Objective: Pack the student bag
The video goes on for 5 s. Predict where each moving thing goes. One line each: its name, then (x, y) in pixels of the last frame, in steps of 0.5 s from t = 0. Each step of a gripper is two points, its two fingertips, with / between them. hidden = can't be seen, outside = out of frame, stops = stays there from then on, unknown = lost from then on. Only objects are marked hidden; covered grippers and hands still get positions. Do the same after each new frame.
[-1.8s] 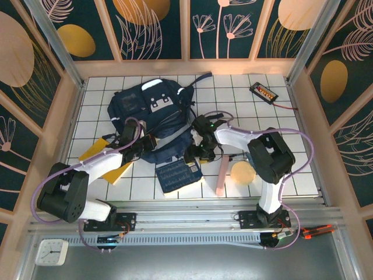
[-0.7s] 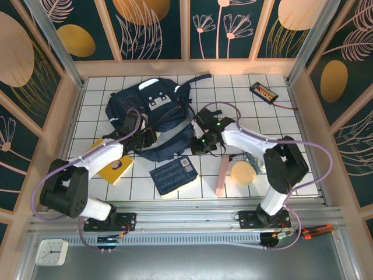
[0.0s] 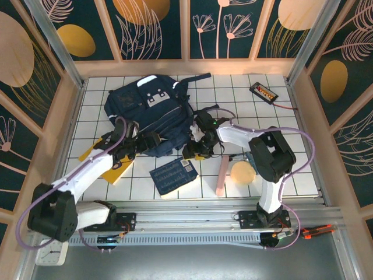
dark blue book: (174, 176) (173, 178) (171, 179) (170, 181) (168, 182) (169, 182) (169, 182) (169, 183) (167, 182) (168, 174) (167, 157)
robot's left gripper: (141, 149)/(157, 141) (144, 177)/(158, 166) (145, 178)/(158, 165) (145, 178)/(158, 164) (145, 178)/(158, 164) (144, 177)/(157, 165) (145, 182)/(159, 171) (146, 188)/(160, 175) (148, 187)/(159, 174) (148, 186)/(160, 171) (144, 152)/(159, 147)
robot's right gripper: (185, 159)/(195, 159) (183, 165)/(191, 165) (180, 165)/(185, 165) (184, 169)/(187, 169) (181, 165)/(191, 166) (182, 166)/(192, 166) (182, 166)/(191, 167) (177, 169)/(186, 170) (178, 171)/(183, 172) (183, 166)/(183, 166) (185, 147)/(186, 147)

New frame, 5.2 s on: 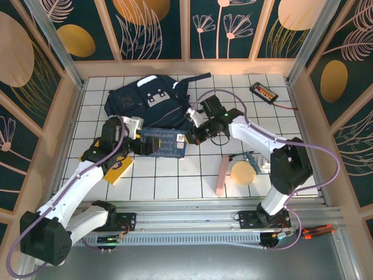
dark blue book: (164, 143) (171, 153) (175, 160) (176, 165) (177, 170) (176, 173) (183, 163) (203, 136) (215, 119) (212, 117) (200, 119)
robot's left gripper: (141, 137)/(158, 141) (149, 129)/(164, 133) (153, 130)/(165, 132) (149, 149)/(162, 145) (148, 180)/(160, 173) (157, 186)/(167, 178) (157, 185)/(167, 177) (147, 124)/(164, 125) (159, 117)/(173, 125) (168, 120)/(171, 122) (169, 93)/(169, 93)
robot's right gripper: (186, 141)/(186, 140) (190, 134)/(195, 133) (189, 140)/(198, 141) (188, 151)/(197, 151) (187, 161)/(197, 161) (184, 164)/(192, 164) (188, 163)/(188, 163) (213, 133)/(214, 134) (229, 118)/(230, 118) (227, 115)/(228, 116) (218, 129)/(219, 130)

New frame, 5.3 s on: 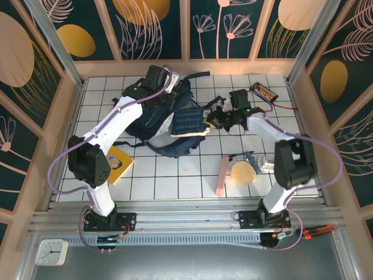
navy blue backpack: (159, 117) (161, 114) (163, 111) stops
robot's left gripper: (171, 96)/(171, 96) (179, 91)/(180, 91) (138, 105)/(157, 104) (101, 164)/(117, 149) (102, 179)/(113, 161) (104, 179)/(109, 171) (105, 176)/(109, 167) stops
robot's right gripper: (205, 122)/(206, 122) (192, 105)/(202, 113) (179, 128)/(191, 131) (129, 154)/(139, 152) (129, 157)/(138, 154) (123, 163)/(129, 161) (129, 165)/(129, 165) (126, 145)/(137, 143) (122, 153)/(130, 152) (123, 150)/(128, 150) (123, 150)/(127, 150)

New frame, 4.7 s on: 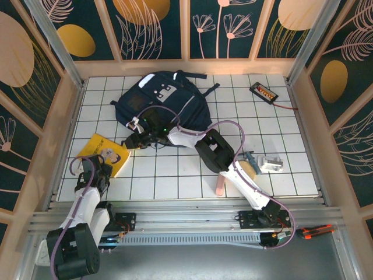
yellow book: (104, 156) (103, 155) (104, 154) (103, 154) (104, 154) (119, 150) (138, 153) (133, 152) (132, 139) (220, 87) (239, 99)
robot's left gripper: (106, 174)/(108, 169) (106, 173)/(108, 169) (106, 173)/(108, 168) (106, 172)/(108, 167) (106, 172)/(108, 166) (111, 168)/(113, 165) (121, 168)/(125, 162) (123, 167)/(125, 163) (110, 161)/(116, 152) (137, 114)/(155, 109) (180, 108)/(198, 115)
robot's right gripper: (123, 150)/(128, 150) (123, 150)/(125, 151) (121, 152)/(125, 154) (120, 152)/(125, 152) (124, 152)/(130, 150) (140, 156)/(141, 156) (145, 167)/(155, 164) (144, 163)/(147, 163) (143, 153)/(144, 152) (217, 106)/(219, 107) (234, 116)/(236, 117)

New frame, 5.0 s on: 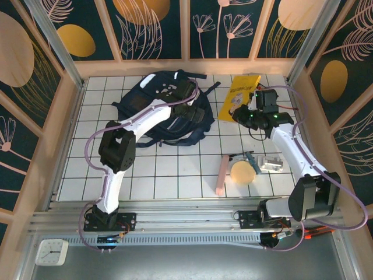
navy blue backpack: (166, 108) (166, 108) (165, 108) (169, 107) (169, 107) (169, 107) (168, 107) (167, 106) (171, 104) (177, 100) (178, 100)
yellow book: (239, 99) (234, 102) (226, 102) (216, 100) hidden hidden hidden hidden hidden hidden hidden
robot's left gripper: (180, 108)/(197, 115) (177, 111)/(192, 118) (185, 113)/(185, 113) (175, 87)/(175, 87) (177, 93)/(177, 93) (177, 92)/(178, 92) (135, 119)/(154, 112) (142, 141)/(149, 131) (153, 129)/(153, 129) (167, 119)/(167, 119) (167, 119)/(167, 118)
robot's right gripper: (234, 116)/(236, 117) (231, 119)/(232, 120) (225, 119)/(227, 120) (215, 115)/(216, 116) (174, 116)/(176, 119) (197, 113)/(207, 119) (187, 134)/(199, 138) (180, 133)/(191, 138) (176, 135)/(187, 138) (179, 135)/(192, 137) (185, 128)/(196, 130)

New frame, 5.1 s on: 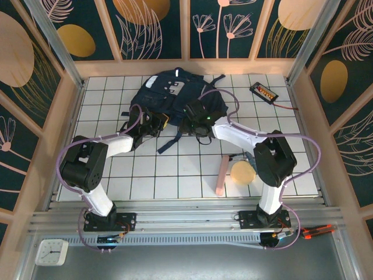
navy blue backpack: (178, 100) (178, 100) (178, 100) (174, 103) (170, 104) (167, 105) (167, 105) (168, 104) (165, 106) stops
robot's left gripper: (167, 119)/(167, 119) (167, 119)/(167, 119) (167, 120)/(167, 120) (158, 121)/(158, 121) (146, 122)/(146, 122) (146, 121)/(146, 121) (146, 120)/(147, 120) (143, 118)/(144, 118) (132, 131)/(139, 115) (160, 136)/(163, 126) (163, 130)/(163, 130)
robot's right gripper: (184, 128)/(195, 130) (186, 130)/(190, 130) (189, 130)/(190, 130) (208, 134)/(208, 134) (194, 132)/(201, 132) (177, 138)/(187, 136) (182, 136)/(184, 136) (181, 132)/(182, 132) (173, 134)/(174, 134) (168, 136)/(168, 136) (167, 139)/(171, 139)

